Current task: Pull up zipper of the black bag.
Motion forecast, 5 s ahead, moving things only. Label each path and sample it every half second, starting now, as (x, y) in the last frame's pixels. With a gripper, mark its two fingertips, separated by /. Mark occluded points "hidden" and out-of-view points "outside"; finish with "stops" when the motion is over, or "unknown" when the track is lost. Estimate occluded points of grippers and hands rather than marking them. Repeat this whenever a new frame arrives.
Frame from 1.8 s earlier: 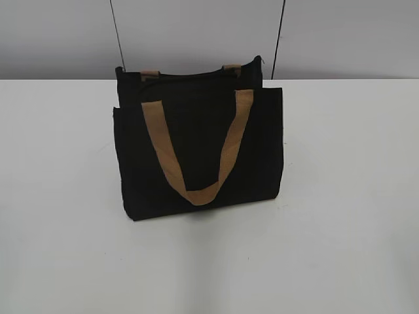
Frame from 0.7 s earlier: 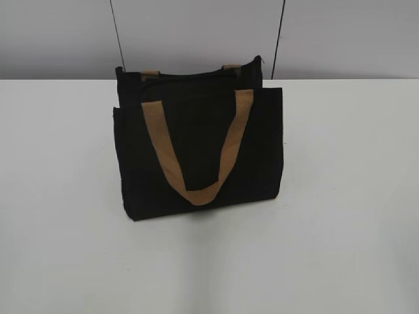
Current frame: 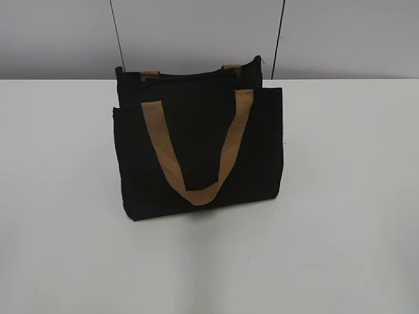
robot's left gripper: outside outside outside (70, 132)/(94, 149) (119, 141)/(134, 161) (133, 142)/(146, 161) (142, 147)/(147, 154) (146, 145)/(147, 148) (148, 148)/(148, 149) (140, 129)/(141, 130) (110, 104)/(111, 105)

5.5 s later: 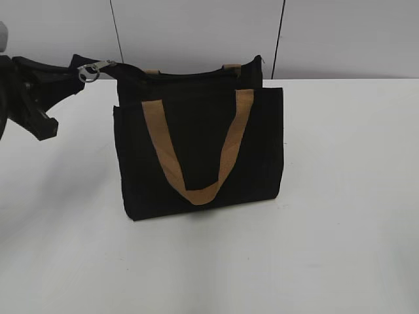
robot's left gripper: (88, 79)/(89, 80) (80, 67)/(81, 68) stops
robot's right gripper: outside outside outside (386, 174)/(414, 158) (257, 110)/(281, 91) (148, 96)/(167, 81) (119, 101)/(137, 85) (116, 94)/(135, 81) (112, 92)/(127, 84) (110, 102)/(124, 94) (112, 101)/(121, 96)

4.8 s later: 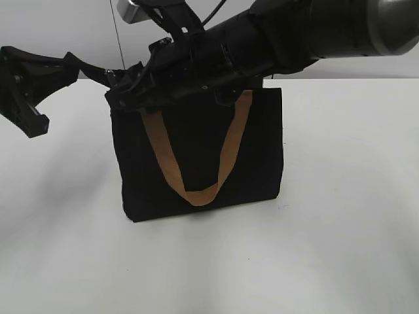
black tote bag with brown handles: (198, 141) (198, 141) (198, 141) (198, 142) (198, 143) (199, 143) (198, 140) (196, 137) (192, 135) (187, 136) (184, 137)
robot's left gripper: (80, 68)/(81, 70) (80, 68)/(81, 70) (80, 68)/(81, 70) (80, 68)/(81, 69) (81, 65)/(82, 66) (79, 53)/(80, 54) (68, 43)/(69, 44) (60, 32)/(61, 33) (56, 30)/(58, 31) (46, 31)/(48, 32) (44, 30)/(45, 31)
robot's right gripper: (109, 103)/(123, 95) (115, 99)/(118, 97) (116, 94)/(116, 94) (111, 90)/(111, 90) (125, 105)/(125, 105) (134, 91)/(134, 91) (163, 76)/(163, 76) (167, 74)/(167, 74) (195, 70)/(195, 70) (231, 61)/(231, 61) (246, 59)/(246, 59)

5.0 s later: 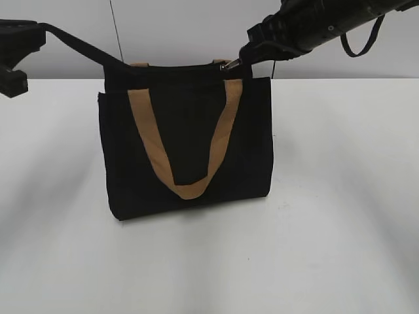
black tote bag with brown handles: (184, 137) (182, 143) stops
robot's left gripper: (44, 30)/(45, 31) (42, 26)/(46, 29) (26, 16)/(45, 24) (7, 10)/(40, 18) outside/(23, 104) outside/(20, 106) (9, 125)/(44, 121) outside outside outside outside
robot's right gripper: (246, 59)/(246, 59) (223, 66)/(244, 61) (223, 59)/(250, 52) (223, 59)/(250, 53) (235, 74)/(262, 67) (340, 81)/(368, 81) outside outside outside outside outside

